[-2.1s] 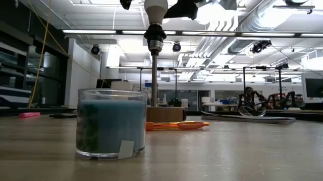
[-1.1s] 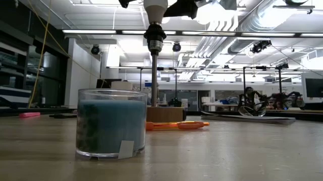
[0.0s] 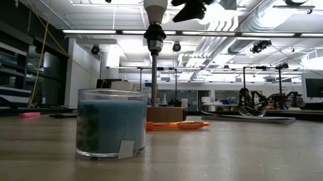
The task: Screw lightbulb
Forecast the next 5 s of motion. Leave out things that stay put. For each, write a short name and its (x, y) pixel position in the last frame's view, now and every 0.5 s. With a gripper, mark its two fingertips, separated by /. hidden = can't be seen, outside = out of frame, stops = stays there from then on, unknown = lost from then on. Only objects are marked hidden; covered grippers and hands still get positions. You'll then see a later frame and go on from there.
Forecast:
robot's left gripper: outside (118, 1)/(118, 1) outside outside outside outside (161, 2)/(161, 2) (162, 4)/(162, 4) (159, 10)/(159, 10) outside (156, 3)/(156, 3)
robot's right gripper: (173, 8)/(175, 22) (183, 5)/(188, 25) (183, 24)/(187, 29) (169, 24)/(169, 24) (162, 18)/(162, 18) (160, 13)/(160, 13) (159, 11)/(159, 11) (159, 12)/(159, 12) (158, 9)/(158, 9) (158, 9)/(158, 9) (156, 3)/(156, 3)

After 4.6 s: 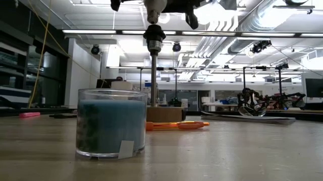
robot's left gripper: outside (156, 6)/(156, 6) outside outside outside (158, 5)/(158, 5) outside (159, 4)/(159, 4) (158, 7)/(158, 7) (157, 7)/(157, 7) (155, 4)/(155, 4)

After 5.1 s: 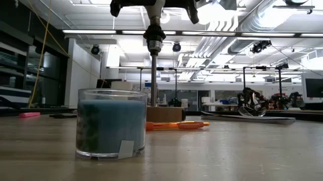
robot's left gripper: (155, 4)/(155, 4) (156, 1)/(156, 1) (155, 5)/(155, 5) (158, 11)/(158, 11) (158, 6)/(158, 6) (158, 10)/(158, 10) (158, 10)/(158, 10) (157, 11)/(157, 11) stops
robot's right gripper: (157, 4)/(157, 4) (154, 13)/(154, 13) (154, 13)/(154, 13) (154, 12)/(154, 12) (155, 15)/(155, 15) (155, 15)/(155, 15) (156, 14)/(156, 14) (158, 11)/(158, 11) (157, 14)/(157, 14) (158, 13)/(158, 13) (157, 12)/(160, 18)

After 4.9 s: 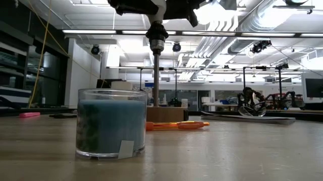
white light bulb: (155, 10) (156, 10) (158, 8) (157, 7) (153, 25) (149, 100) (155, 103) (156, 104) (156, 104) (157, 107) (163, 108)
robot's left gripper: (157, 13)/(158, 12) (157, 12)/(158, 10) (156, 9)/(157, 7) (154, 14)/(155, 12) (154, 12)/(155, 9) (148, 11)/(149, 9) (131, 27)/(133, 24) (139, 78)/(141, 77) (149, 98)/(146, 101) (153, 106)/(149, 108) (150, 97)/(148, 98)
robot's right gripper: (157, 12)/(160, 17) (159, 12)/(161, 17) (165, 7)/(167, 12) (166, 10)/(168, 16) (165, 9)/(167, 15) (163, 16)/(165, 22) (169, 18)/(172, 23) (170, 22)/(175, 30) (170, 20)/(176, 29) (170, 19)/(176, 29) (173, 17)/(178, 26)

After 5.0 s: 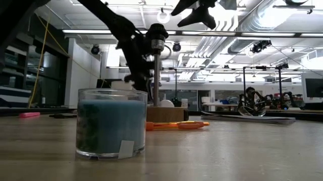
white light bulb: (163, 108) (164, 108) (164, 108) (165, 108) (165, 105) (161, 90) hidden (150, 3) (158, 7) (159, 12) (159, 12)
robot's left gripper: (150, 97)/(148, 98) (156, 79)/(156, 79) (156, 95)/(151, 99) (160, 104)/(156, 108) (159, 110)/(157, 112) (153, 76)/(153, 76) outside (152, 5)/outside (159, 13)/(163, 7) (161, 23)/(166, 17) (161, 25)/(165, 19)
robot's right gripper: (173, 17)/(178, 26) (185, 16)/(190, 25) (185, 13)/(191, 23) (184, 13)/(190, 23) (183, 11)/(189, 21) (191, 12)/(196, 21) (197, 6)/(201, 14) (189, 1)/(194, 8) (186, 1)/(191, 9) outside/(189, 6) outside/(162, 1)

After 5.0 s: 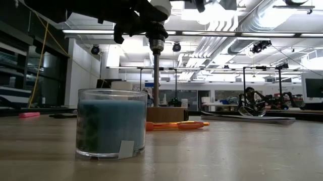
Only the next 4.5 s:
robot's left gripper: (161, 25)/(165, 19) (161, 25)/(165, 19) (158, 25)/(166, 16) (155, 13)/(164, 2) (154, 21)/(161, 10) (158, 23)/(166, 12) (154, 24)/(161, 14) (140, 28)/(147, 20) (143, 20)/(150, 9) (143, 18)/(150, 7)

